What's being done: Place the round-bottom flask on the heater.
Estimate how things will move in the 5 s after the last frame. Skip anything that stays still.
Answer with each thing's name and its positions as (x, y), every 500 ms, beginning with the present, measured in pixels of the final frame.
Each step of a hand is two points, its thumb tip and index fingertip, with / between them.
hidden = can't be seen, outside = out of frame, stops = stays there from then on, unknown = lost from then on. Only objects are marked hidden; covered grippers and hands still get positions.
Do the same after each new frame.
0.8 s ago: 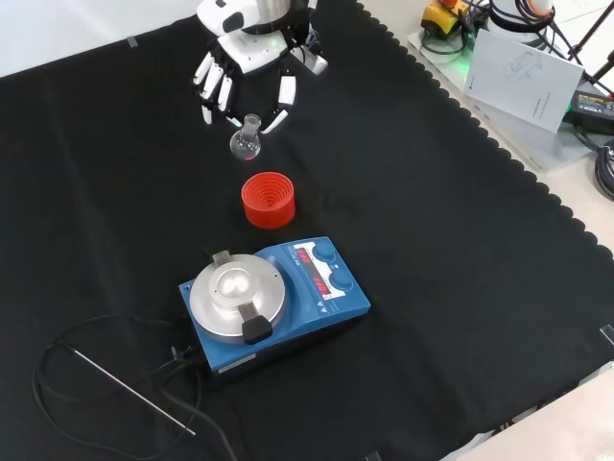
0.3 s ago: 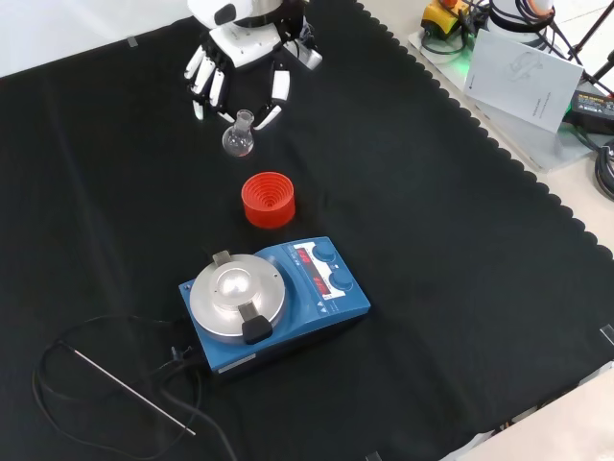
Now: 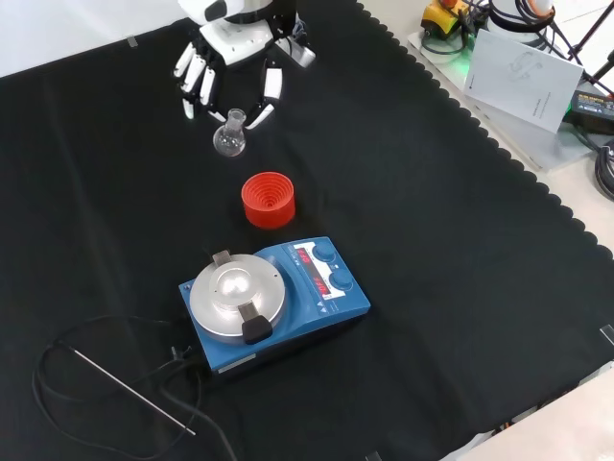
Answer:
clear round-bottom glass flask: (230, 135) (211, 149) (196, 179) (197, 210) (208, 230) (215, 243) (221, 253) (231, 262) (235, 268) (236, 274) (234, 276)
five-fingered robot hand: (247, 128)/(226, 121) (227, 142)/(205, 135) (212, 170)/(190, 165) (213, 200)/(190, 197) (224, 220)/(201, 220) (232, 232)/(209, 232) (237, 243)/(214, 245) (247, 252)/(224, 254) (251, 257)/(228, 259) (253, 263)/(230, 265) (252, 264)/(229, 266)

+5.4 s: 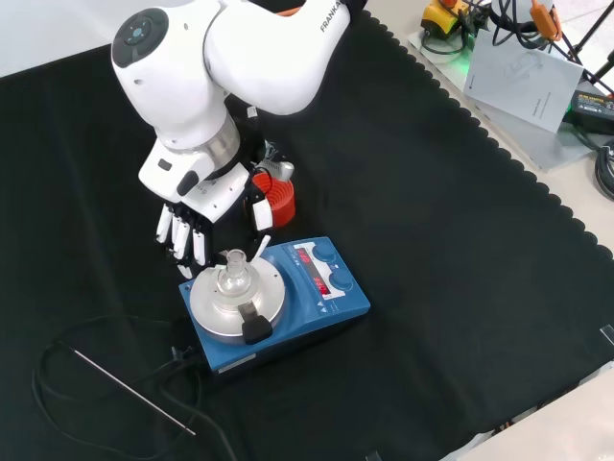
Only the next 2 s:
five-fingered robot hand: (250, 264)/(227, 267) (246, 260)/(222, 269) (241, 256)/(217, 271) (241, 247)/(204, 266) (242, 233)/(189, 257)

